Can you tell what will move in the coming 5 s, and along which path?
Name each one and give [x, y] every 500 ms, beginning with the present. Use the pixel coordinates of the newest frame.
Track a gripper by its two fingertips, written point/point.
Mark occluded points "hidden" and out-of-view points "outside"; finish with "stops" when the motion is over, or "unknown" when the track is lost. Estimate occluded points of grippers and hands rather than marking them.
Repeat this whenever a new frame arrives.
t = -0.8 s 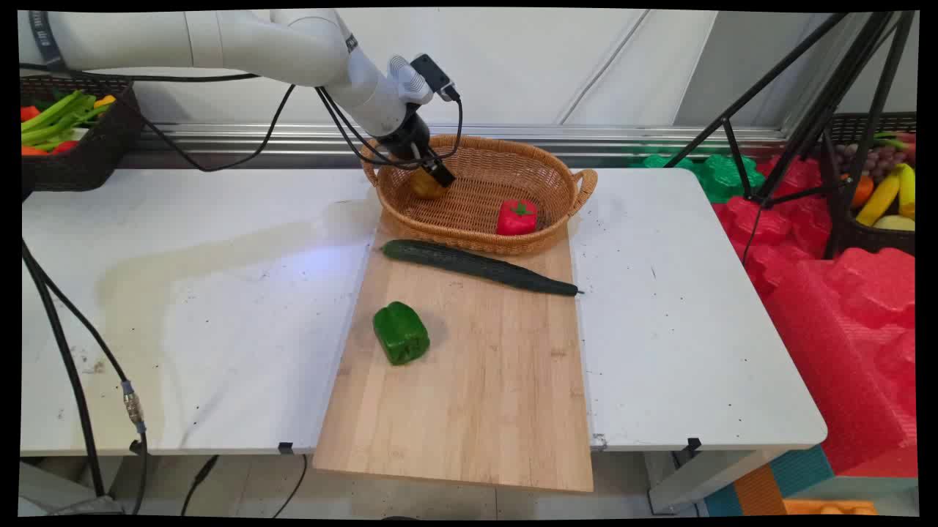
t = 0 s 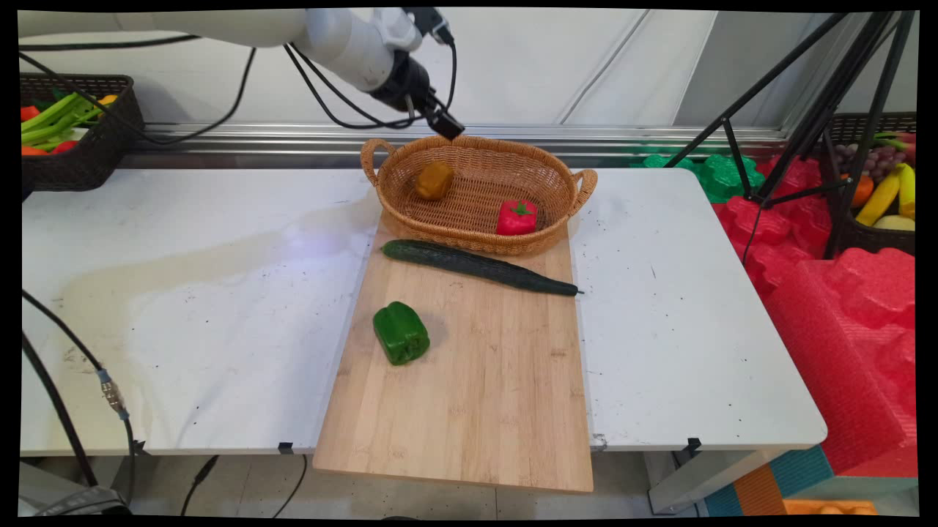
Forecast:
long dark green cucumber: [478, 265] [478, 265] [478, 265] [478, 265] [478, 265] [478, 265] [478, 266] [478, 266] [474, 270] [467, 267] [471, 228]
black robot gripper: [456, 135]/[435, 111] [466, 122]/[449, 80] [479, 168]/[485, 98] [494, 224]/[499, 165] [509, 279]/[513, 231] [518, 301]/[522, 261] [525, 300]/[528, 266] [531, 299]/[533, 271] [530, 298]/[532, 274] [519, 294]/[522, 270] [519, 254]/[523, 228]

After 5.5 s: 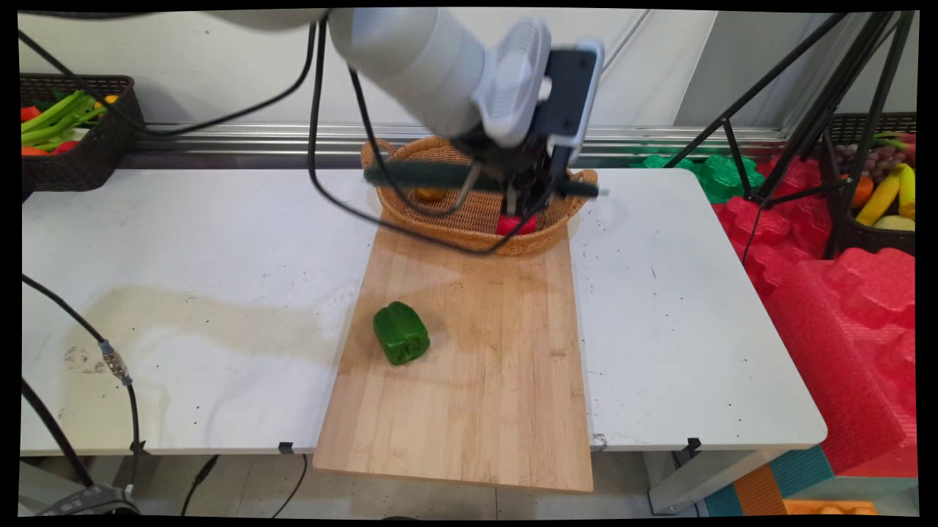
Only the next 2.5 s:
long dark green cucumber: [479, 177] [494, 161] [508, 144] [519, 138] [524, 154] [528, 167]
black robot gripper: [526, 199]/[531, 173] [544, 180]/[546, 156] [561, 161]/[562, 139] [571, 152]/[575, 129] [567, 163]/[581, 133] [563, 173]/[586, 136]

